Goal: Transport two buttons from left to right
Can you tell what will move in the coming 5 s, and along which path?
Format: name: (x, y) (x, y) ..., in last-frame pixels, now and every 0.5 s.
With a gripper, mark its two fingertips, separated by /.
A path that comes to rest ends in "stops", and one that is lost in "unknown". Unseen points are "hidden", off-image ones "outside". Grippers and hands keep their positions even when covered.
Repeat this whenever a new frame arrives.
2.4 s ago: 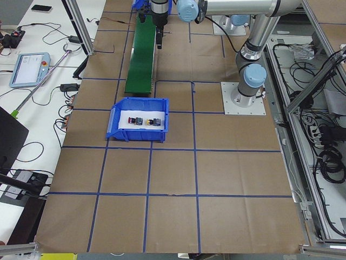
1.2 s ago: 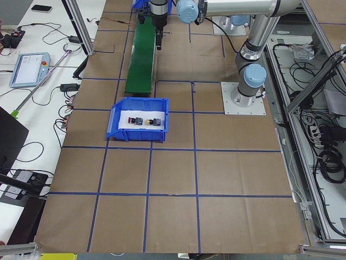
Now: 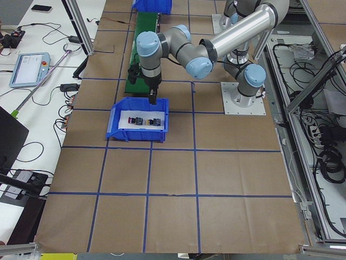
yellow push button: (154, 122) (154, 122) (154, 122) (154, 122) (154, 122) (153, 122) (151, 119) (147, 114) (141, 95) (136, 75) (134, 66)
robot's left gripper: (154, 104)/(156, 89) (151, 114)/(152, 99) (151, 121)/(152, 107) (153, 126)/(154, 112) (154, 128)/(155, 115) (154, 127)/(155, 117) (153, 125)/(153, 119) (148, 118)/(148, 111) (139, 104)/(140, 97) (133, 78)/(135, 72) (135, 65)/(136, 61)

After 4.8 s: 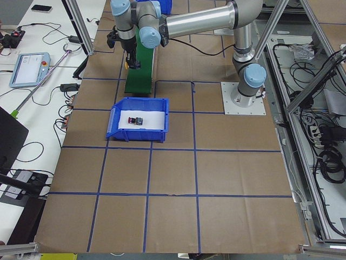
yellow push button: (133, 65) (135, 66) (137, 69) (138, 72) (139, 70) (139, 68) (139, 65) (140, 62) (140, 60) (140, 57) (141, 55)
robot's left gripper: (134, 68)/(135, 63) (136, 67)/(137, 63) (138, 73)/(139, 68) (138, 74)/(139, 69) (133, 68)/(135, 58) (130, 56)/(133, 45) (125, 73)/(129, 61) (125, 98)/(130, 84) (124, 112)/(129, 98) (128, 121)/(133, 108) (132, 125)/(137, 113)

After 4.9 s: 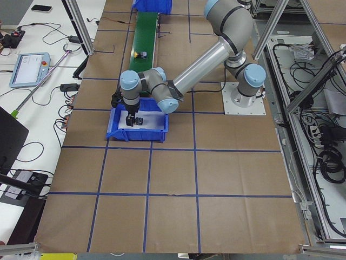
red push button: (136, 121) (136, 121) (136, 121) (135, 116) (135, 110) (135, 103) (135, 89) (136, 80) (137, 74) (138, 70) (139, 73)
robot's left gripper: (132, 125)/(136, 112) (133, 127)/(137, 114) (132, 127)/(136, 116) (132, 125)/(134, 120) (129, 121)/(131, 116) (131, 107)/(132, 102) (132, 93)/(133, 88) (133, 73)/(133, 69) (136, 66)/(136, 62) (137, 72)/(137, 69) (137, 76)/(138, 72)
robot's right gripper: outside outside outside outside outside outside outside outside outside outside (155, 0)/outside

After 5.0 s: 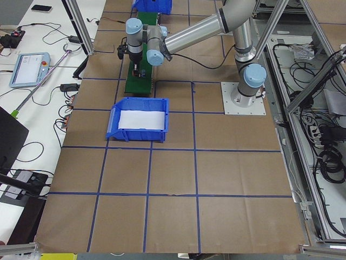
red push button: (139, 73) (139, 73) (140, 72) (140, 70) (141, 67) (141, 65) (141, 63) (142, 60) (142, 58) (142, 56) (143, 54)
robot's left gripper: (137, 76)/(138, 72) (137, 76)/(138, 71) (136, 74)/(137, 63) (144, 64)/(145, 53) (157, 52)/(158, 41) (161, 51)/(161, 40) stops
robot's right gripper: (154, 1)/outside (149, 9)/(150, 2) (147, 15)/(149, 8) (147, 22)/(149, 16) (145, 25)/(147, 18) (146, 28)/(147, 22) (144, 23)/(145, 20) outside outside outside (162, 0)/outside

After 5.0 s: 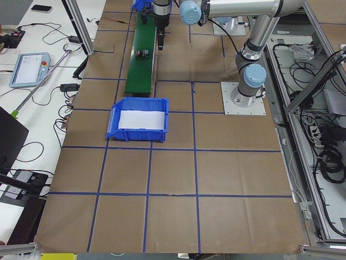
red push button: (143, 54) (143, 52) (143, 49) (143, 47) (144, 45) (144, 43) (144, 41) (144, 39) (145, 37) (145, 35) (145, 33)
robot's right gripper: (162, 1)/outside (163, 3)/(163, 1) (161, 2)/outside outside outside outside outside outside outside outside (156, 4)/outside

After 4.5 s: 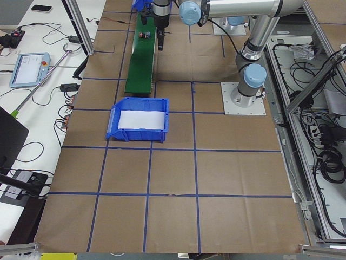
red push button: (145, 35) (145, 33) (145, 31) (146, 29) (146, 27) (146, 25) (146, 23) (146, 22) hidden hidden hidden
robot's right gripper: outside (157, 4)/outside (150, 9)/(151, 2) (149, 16)/(149, 9) (148, 21)/(149, 14) (147, 24)/(148, 17) (146, 27)/(147, 21) (147, 24)/(147, 20) (147, 4)/(148, 1) outside outside

